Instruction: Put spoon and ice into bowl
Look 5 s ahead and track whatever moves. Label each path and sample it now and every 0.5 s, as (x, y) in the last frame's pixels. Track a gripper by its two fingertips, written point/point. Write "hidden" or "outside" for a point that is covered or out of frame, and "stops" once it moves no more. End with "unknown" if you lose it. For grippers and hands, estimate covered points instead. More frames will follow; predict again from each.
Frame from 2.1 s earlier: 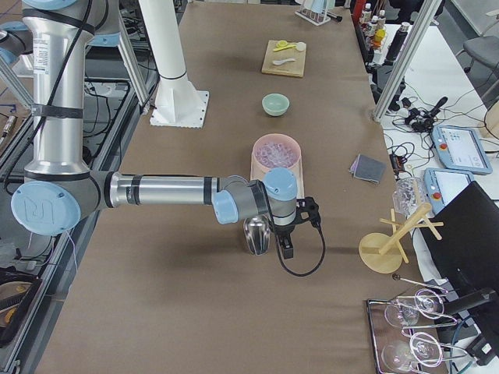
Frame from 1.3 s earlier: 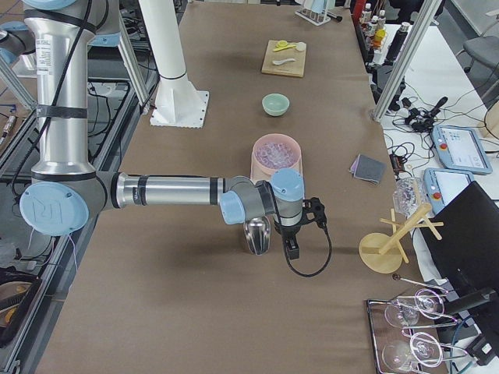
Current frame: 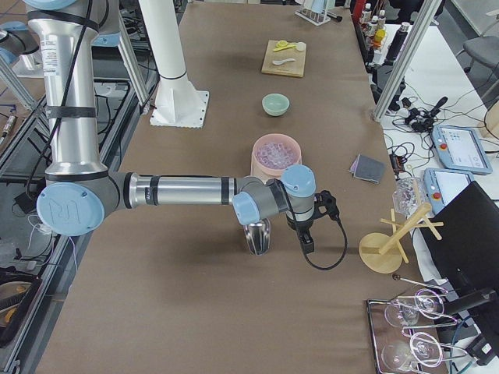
white spoon: (283, 62) (283, 62) (283, 62) (283, 62) (283, 62) (283, 62) (283, 62) (283, 62) (284, 76) (283, 88) (281, 100)
robot's left gripper: outside/(283, 3) outside/(285, 2) (288, 11)/(289, 16) (286, 30)/(288, 35) (284, 47)/(287, 53) (285, 56)/(288, 62) (286, 60)/(286, 61) (287, 62)/(287, 63) (288, 77)/(289, 77) (287, 91)/(288, 92) (285, 94)/(286, 95)
robot's right gripper: (297, 225)/(306, 249) (299, 209)/(307, 232) (301, 170)/(304, 191) (293, 135)/(297, 152) (288, 124)/(292, 138) (287, 123)/(291, 136) (286, 124)/(290, 137) (286, 122)/(290, 135) (286, 124)/(290, 137) (287, 130)/(293, 143) (285, 135)/(292, 147)

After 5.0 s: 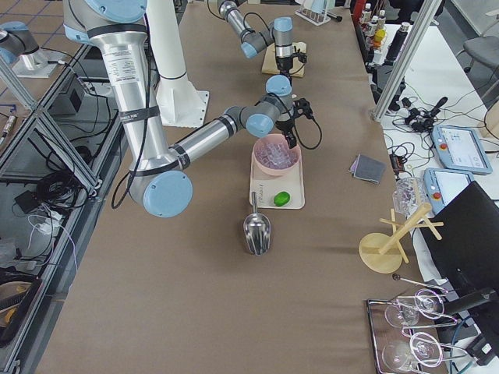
clear ice cube: (278, 154) (278, 154) (278, 154) (278, 154) (281, 152) (286, 138) (283, 117) (275, 97) (276, 103) (276, 108) (276, 109)
robot's left gripper: (285, 93)/(286, 96) (284, 90)/(288, 95) (284, 89)/(288, 94) (285, 89)/(289, 94) (285, 89)/(289, 94) (291, 79)/(295, 82) (294, 51)/(297, 53) (299, 32)/(301, 33) (299, 31)/(302, 32) (300, 14)/(300, 16) outside
robot's right gripper: (285, 135)/(291, 148) (278, 142)/(284, 154) (274, 147)/(279, 157) (274, 149)/(278, 156) (275, 151)/(278, 155) (283, 139)/(285, 143) (281, 103)/(282, 107) (277, 93)/(277, 97) (283, 92)/(284, 106) (294, 136)/(299, 155) (291, 215)/(302, 240)

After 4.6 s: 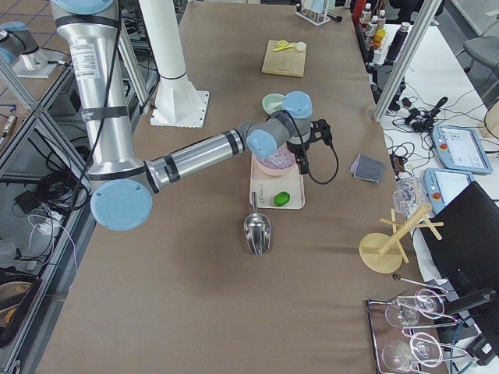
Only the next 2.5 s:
robot's left gripper: (299, 8)/(298, 10) outside outside outside stops
robot's right gripper: (295, 153)/(302, 173) (289, 229)/(301, 254) (283, 253)/(294, 280) (274, 260)/(284, 288) stops

